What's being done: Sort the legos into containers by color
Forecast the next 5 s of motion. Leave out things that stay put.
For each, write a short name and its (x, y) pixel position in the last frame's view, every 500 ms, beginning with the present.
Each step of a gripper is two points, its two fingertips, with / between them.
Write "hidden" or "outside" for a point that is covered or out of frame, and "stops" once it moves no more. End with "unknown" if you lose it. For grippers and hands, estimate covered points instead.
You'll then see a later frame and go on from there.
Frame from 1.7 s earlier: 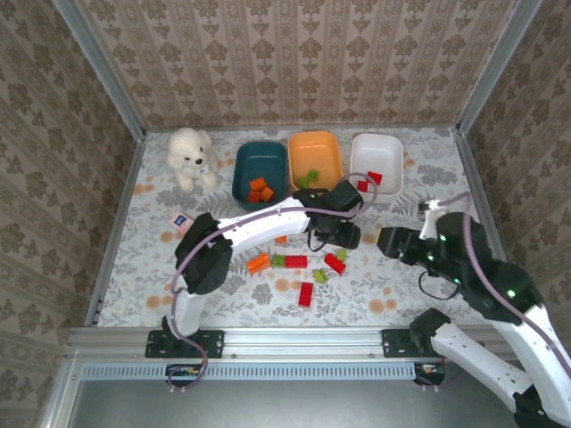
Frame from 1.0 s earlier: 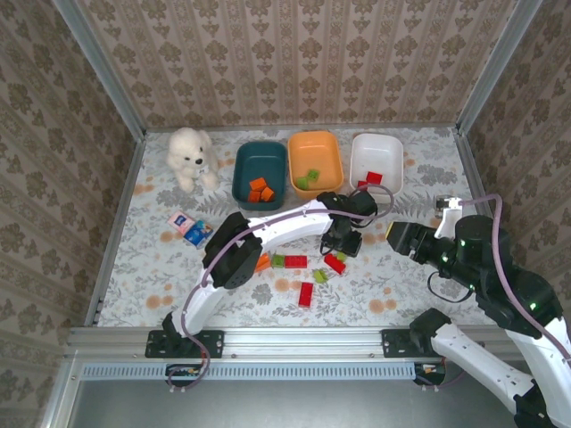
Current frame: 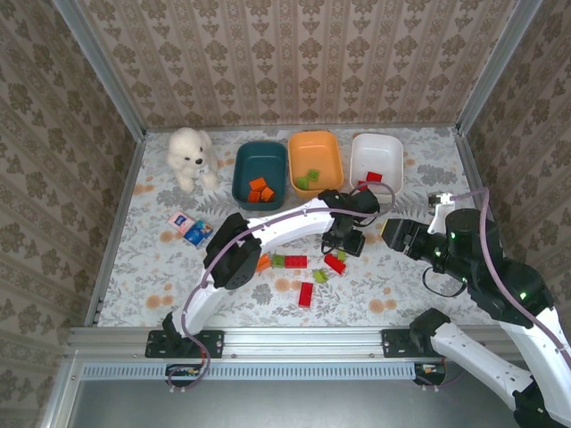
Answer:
green lego brick: (341, 255) (340, 255) (333, 228) hidden hidden (321, 185) stops
robot's left gripper: (335, 246)/(352, 251) (335, 254)/(348, 258) (336, 242)/(342, 244) (314, 170)/(320, 170) (317, 184)/(325, 185) (307, 177)/(324, 176) (241, 201)/(259, 194) (208, 249)/(225, 240) (205, 254)/(221, 245) (205, 254)/(222, 245) (218, 250)/(235, 243)
robot's right gripper: (384, 224)/(401, 228) (384, 224)/(401, 228) (383, 224)/(401, 228) (376, 220)/(394, 224) (375, 219)/(393, 224) (366, 218)/(384, 222) (327, 226)/(347, 223) (296, 264)/(317, 249) (298, 275)/(314, 251) (294, 267)/(302, 254) (309, 232)/(317, 226)

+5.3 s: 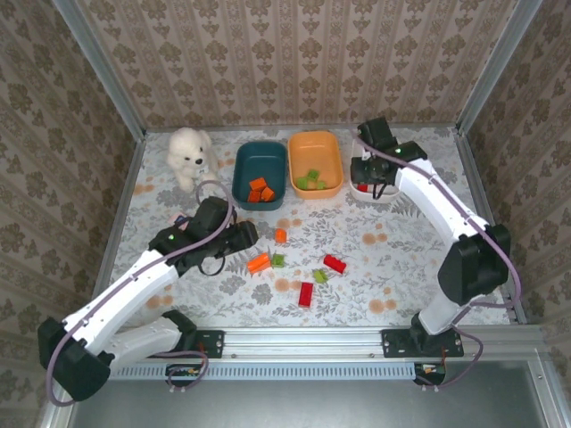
long orange lego brick: (258, 263) (258, 263) (258, 263) (258, 263) (258, 263) (258, 263) (260, 260) (263, 257) (257, 245) (252, 194) (252, 168)
robot's left gripper: (235, 240)/(252, 234) (250, 227)/(268, 223) (250, 225)/(268, 221) (239, 231)/(259, 227) (238, 274)/(249, 251) (252, 274)/(260, 250) (257, 264)/(262, 246) (262, 260)/(266, 246) (261, 256)/(263, 247) (240, 186)/(245, 178) (250, 155)/(258, 152)
robot's right gripper: (357, 175)/(367, 175) (383, 174)/(393, 176) (380, 183)/(397, 186) (368, 145)/(388, 151) (314, 216)/(334, 212) (321, 229)/(342, 224) (327, 235)/(347, 229) (328, 235)/(349, 229) (328, 235)/(349, 229) (324, 229)/(346, 224) (316, 218)/(337, 214)

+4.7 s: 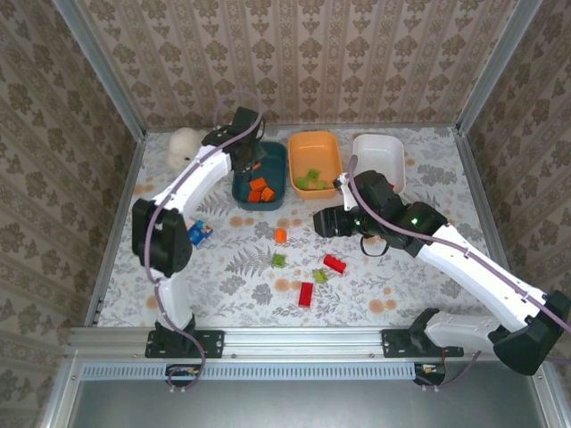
green lego brick: (278, 260) (278, 260) (278, 260) (278, 260) (278, 260) hidden hidden hidden hidden hidden (299, 170)
robot's left gripper: (246, 162)/(254, 157) (250, 158)/(258, 155) (245, 168)/(253, 167) (242, 166)/(257, 163) (203, 170)/(225, 161) (194, 238)/(214, 231) (199, 244)/(219, 239) (218, 242)/(236, 237) (243, 227)/(261, 224) (244, 221)/(263, 218) (245, 221)/(264, 217)
robot's right gripper: (317, 221)/(338, 216) (316, 218)/(338, 214) (319, 219)/(341, 215) (317, 238)/(339, 232) (278, 261)/(302, 252) (272, 263)/(294, 263) (274, 262)/(285, 263) (283, 237)/(292, 237) (307, 163)/(316, 165) (299, 166)/(308, 167) (296, 162)/(309, 164)

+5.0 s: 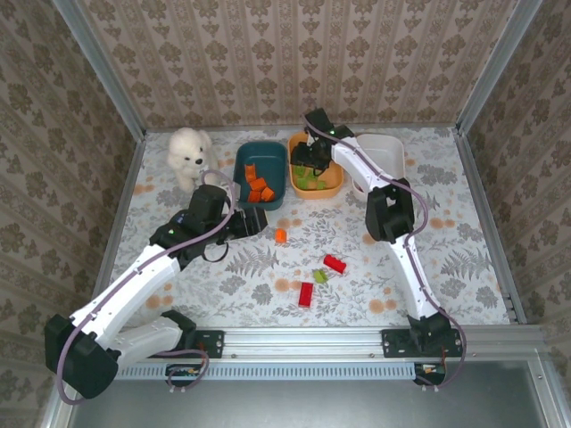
small orange lego brick: (280, 235) (280, 235) (280, 235) (280, 235) (281, 238) (280, 227) (277, 202) (274, 177) stops
robot's left gripper: (245, 221)/(264, 217) (240, 226)/(259, 223) (261, 229)/(280, 229) (270, 232)/(288, 234) (276, 235)/(284, 237) (273, 198)/(282, 198) (261, 156)/(269, 154) (269, 177)/(278, 175) (264, 171)/(280, 166) (241, 178)/(265, 172) (222, 233)/(246, 234)
robot's right gripper: (296, 161)/(309, 164) (304, 140)/(319, 141) (322, 236)/(338, 235) (334, 238)/(350, 238) (339, 241)/(355, 241) (333, 236)/(349, 237) (317, 224)/(333, 224) (316, 222)/(333, 223) (315, 227)/(332, 226) (300, 278)/(325, 276) (291, 290)/(312, 292)

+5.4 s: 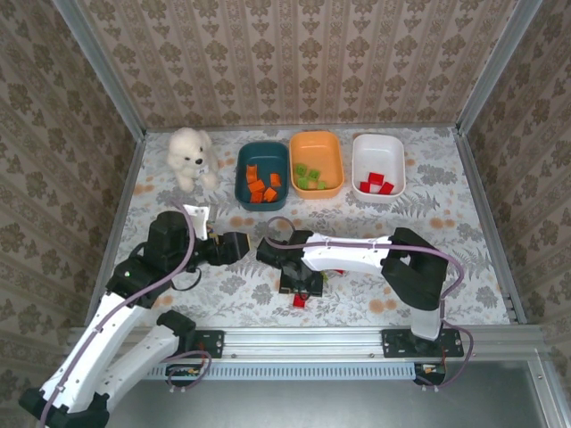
long red lego brick: (301, 295) (299, 295) (295, 295) (319, 236) (366, 162) (365, 166) stops
robot's left gripper: (225, 238)/(248, 239) (230, 237)/(253, 237) (231, 238)/(254, 238) (245, 232)/(268, 231) (277, 220)/(301, 221) (291, 223)/(314, 229) (293, 247)/(316, 251) (301, 266)/(322, 257) (313, 282)/(327, 275) (316, 270)/(322, 267) (315, 177)/(321, 175)
robot's right gripper: (292, 291)/(312, 292) (290, 293)/(312, 295) (292, 294)/(301, 295) (323, 216)/(330, 217) (364, 155)/(371, 157) (359, 162)/(371, 168) (355, 139)/(373, 146) (341, 233)/(359, 236) (350, 247)/(367, 250) (352, 250)/(369, 253) (352, 240)/(370, 244)

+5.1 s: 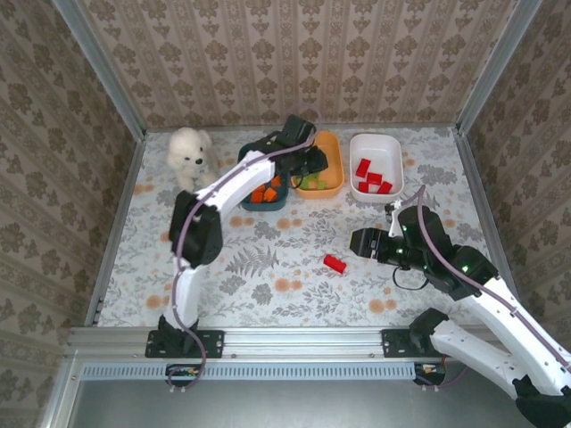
long red lego brick: (335, 263) (335, 263) (335, 263) (335, 263) (335, 263) (335, 263) (344, 238) (368, 183) (381, 160) (384, 165) (385, 167)
robot's left gripper: (317, 168)/(323, 166) (325, 166)/(330, 164) (324, 170)/(335, 165) (296, 157)/(312, 148) (249, 225)/(265, 218) (237, 233)/(253, 224) (239, 233)/(255, 225) (255, 222)/(271, 215) (252, 213)/(269, 205) (241, 210)/(261, 200) (226, 213)/(252, 199)
robot's right gripper: (351, 239)/(369, 243) (353, 234)/(372, 238) (353, 234)/(373, 239) (338, 241)/(364, 240) (328, 261)/(349, 249) (329, 268)/(341, 260) (332, 254)/(337, 251) (374, 173)/(380, 173) (383, 154)/(389, 154) (383, 164)/(391, 165) (377, 144)/(402, 147)

